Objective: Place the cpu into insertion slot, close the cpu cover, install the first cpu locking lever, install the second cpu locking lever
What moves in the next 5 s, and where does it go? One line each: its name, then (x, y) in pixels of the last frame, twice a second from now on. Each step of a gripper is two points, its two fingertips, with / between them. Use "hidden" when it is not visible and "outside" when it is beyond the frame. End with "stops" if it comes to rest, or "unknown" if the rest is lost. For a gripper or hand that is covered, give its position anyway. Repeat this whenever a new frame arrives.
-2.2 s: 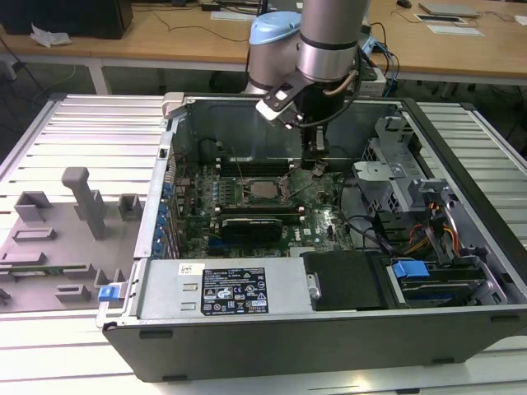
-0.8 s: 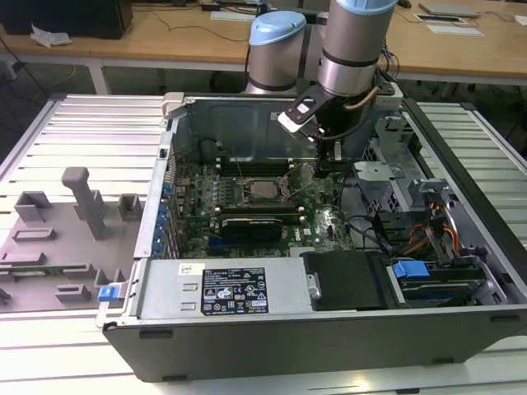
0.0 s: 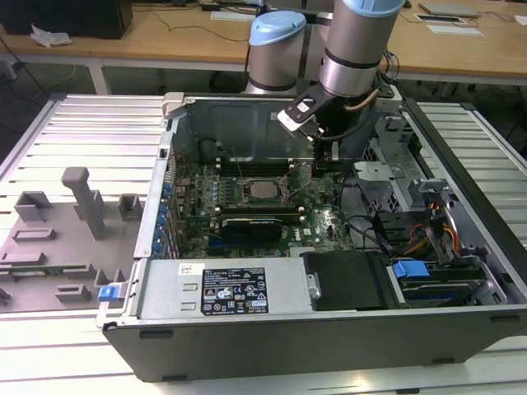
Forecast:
metal CPU socket cover: (296, 180) (296, 180) (292, 180) (288, 180) (283, 181) (278, 183) (273, 186) (267, 189) stops
gripper: (316, 174)/(316, 174) (315, 174)/(315, 174) (311, 174)/(311, 174) (304, 173)/(304, 173) (298, 173)/(298, 173) (295, 173)/(295, 172) (291, 173)/(291, 172) (289, 173)/(289, 172) (288, 173)/(288, 172) (280, 173)/(280, 172) (272, 173)/(272, 173)

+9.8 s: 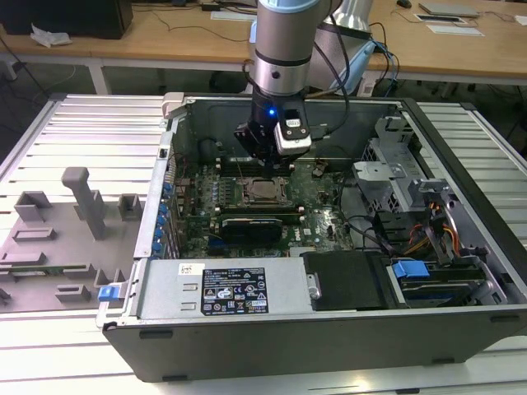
gripper: (269, 176)/(269, 175) (269, 176)/(268, 176) (269, 176)/(268, 176) (269, 178)/(268, 178) (268, 179)/(268, 179) (268, 179)/(267, 179) (268, 177)/(267, 177) (268, 177)/(268, 177) (268, 177)/(268, 177) (266, 176)/(265, 176) (256, 175)/(256, 175)

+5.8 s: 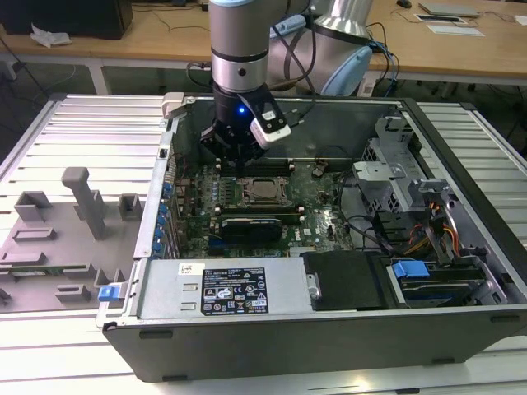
thin metal CPU locking lever: (238, 165) (238, 165) (238, 165) (238, 165) (238, 165) (238, 165) (238, 165) (238, 165) (240, 165) (246, 167) (252, 168)
gripper: (240, 175)/(240, 175) (240, 172)/(240, 172) (236, 171)/(236, 171) (233, 169)/(233, 169) (231, 166)/(231, 166) (231, 164)/(230, 164) (230, 161)/(230, 161) (229, 161)/(228, 161) (228, 157)/(228, 157) (229, 156)/(228, 156) (236, 157)/(236, 157)

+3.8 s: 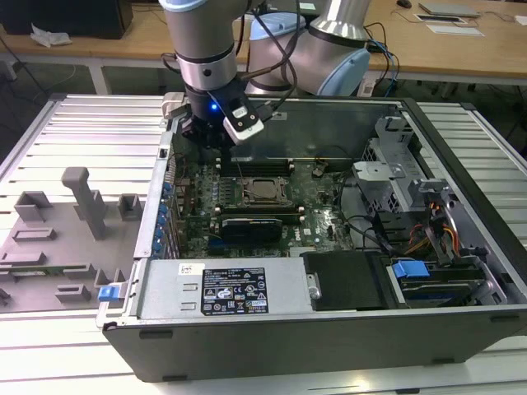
thin metal CPU locking lever: (238, 165) (244, 166) (250, 168) (256, 169) (260, 170) stops
gripper: (227, 160)/(227, 160) (228, 156)/(228, 156) (233, 157)/(233, 157) (245, 158)/(244, 158) (250, 159)/(250, 159) (258, 160)/(258, 160) (261, 163)/(261, 163) (264, 166)/(264, 166) stops

